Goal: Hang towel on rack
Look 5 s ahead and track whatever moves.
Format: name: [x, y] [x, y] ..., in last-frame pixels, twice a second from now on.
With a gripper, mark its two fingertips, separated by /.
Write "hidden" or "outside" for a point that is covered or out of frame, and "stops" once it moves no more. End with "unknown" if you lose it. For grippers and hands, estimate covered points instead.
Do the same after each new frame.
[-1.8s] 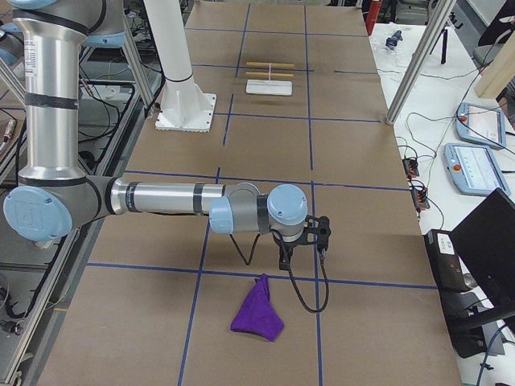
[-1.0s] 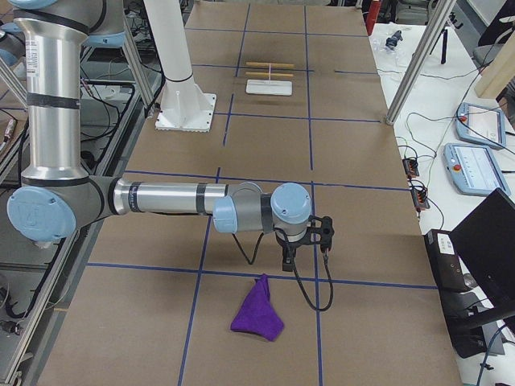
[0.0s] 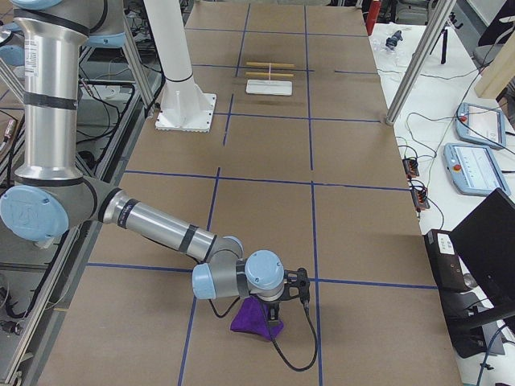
purple towel: [257, 312] [257, 312] [257, 312] [256, 313] [255, 314] [260, 306] [269, 290] [301, 233] [312, 177] [323, 122] [316, 92]
robot's left gripper: outside/[298, 5] outside/[298, 5] outside/[298, 5] outside/[298, 5] outside/[298, 5] outside/[298, 5] outside/[300, 3] outside [322, 1]/[320, 6] [321, 15]/[323, 16] [312, 37]/[316, 35]
robot's right gripper: [274, 285]/[274, 315] [266, 289]/[277, 316] [253, 299]/[269, 323] [246, 307]/[262, 330] [246, 311]/[259, 330] [252, 317]/[255, 321] [265, 297]/[268, 300] [298, 243]/[300, 246] [320, 171]/[321, 174] [319, 115]/[319, 118] [302, 78]/[303, 81]

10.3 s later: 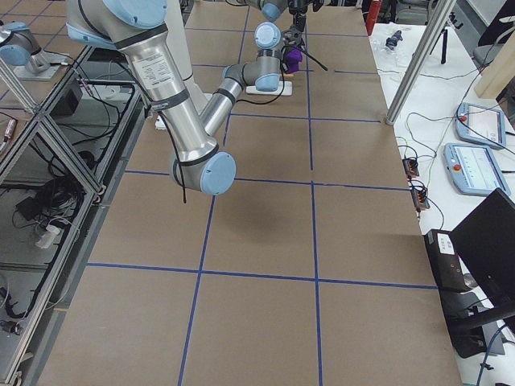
purple towel: [292, 59] [297, 63] [302, 67] [301, 64] [296, 55] [295, 56] [294, 58] [287, 60] [276, 62] [269, 65] [268, 71]
robot's left gripper: [297, 49]/[298, 48] [297, 48]/[297, 48] [299, 45]/[299, 45] [301, 36]/[301, 36] [301, 18]/[301, 18] [301, 12]/[301, 12] [300, 21]/[300, 21] [281, 28]/[281, 28] [273, 25]/[273, 25] [276, 29]/[276, 29] [280, 32]/[280, 33]
robot's right gripper: [282, 61]/[283, 63] [282, 61]/[283, 63] [279, 61]/[284, 73] [275, 68]/[281, 87] [292, 84]/[294, 103] [304, 113]/[308, 130] [304, 153]/[311, 172] [291, 197]/[298, 219] [285, 211]/[289, 235] [285, 216]/[288, 241] [286, 215]/[289, 240]

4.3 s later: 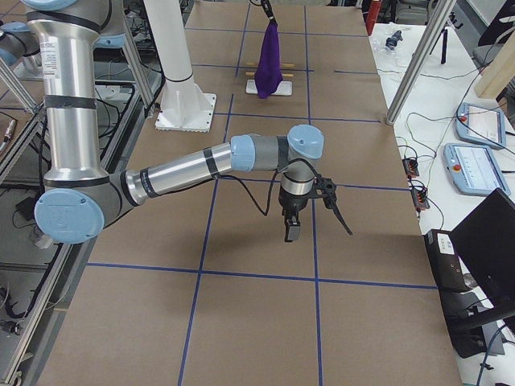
purple towel: [269, 63] [268, 69] [268, 75] stops
robot's left gripper: [274, 28]/[274, 28] [278, 31]/[278, 31] [281, 35]/[281, 35] [283, 29]/[283, 39] [295, 15]/[292, 29] [305, 5]/[301, 15] outside/[297, 4] outside/[292, 4] stops
robot's right gripper: [285, 216]/[288, 241] [286, 215]/[289, 240] [286, 215]/[289, 240] [283, 218]/[285, 243] [278, 239]/[279, 266] [284, 242]/[283, 269] [288, 230]/[287, 258] [286, 229]/[284, 257] [284, 233]/[281, 261] [281, 238]/[277, 266] [281, 238]/[277, 266]

